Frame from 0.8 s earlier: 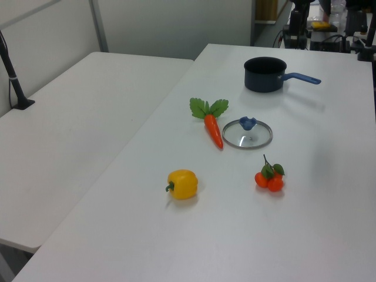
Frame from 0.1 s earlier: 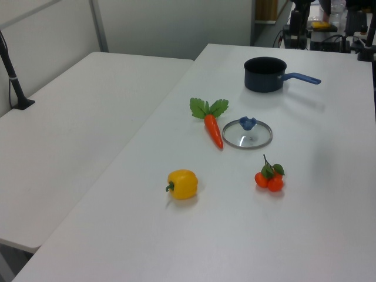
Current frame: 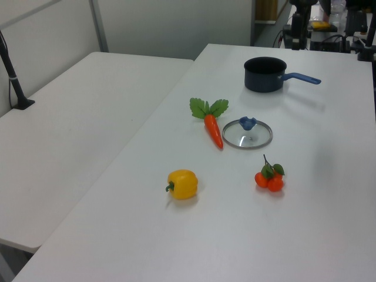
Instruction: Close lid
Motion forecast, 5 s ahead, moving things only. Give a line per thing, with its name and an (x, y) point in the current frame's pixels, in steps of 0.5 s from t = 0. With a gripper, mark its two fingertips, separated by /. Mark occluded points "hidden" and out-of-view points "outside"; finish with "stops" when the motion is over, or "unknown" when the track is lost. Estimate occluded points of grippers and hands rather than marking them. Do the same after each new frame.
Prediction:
glass lid with blue knob: (247, 133) (247, 133) (247, 133) (247, 133) (247, 133) (247, 133) (247, 133) (244, 123) (247, 96) (261, 69) (269, 58)
gripper: (302, 38)/(295, 50) (297, 63)/(292, 75) (284, 90)/(281, 103) (264, 109)/(259, 123) (256, 112)/(251, 126) (251, 116)/(247, 129) (249, 119)/(246, 128) (246, 114)/(242, 123) (250, 83)/(243, 90) (265, 56)/(257, 62) (275, 46)/(266, 52)

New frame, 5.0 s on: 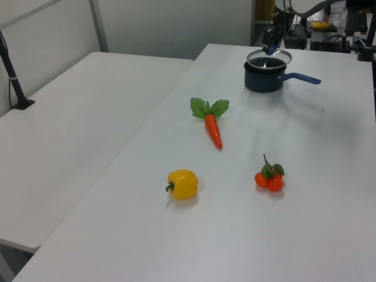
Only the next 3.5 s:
gripper: (275, 46)/(266, 52) (272, 51)/(263, 56) (270, 52)/(261, 57) (269, 53)/(260, 57) (271, 54)/(262, 59) (274, 52)/(261, 58) (267, 46)/(253, 54) (268, 46)/(256, 57)

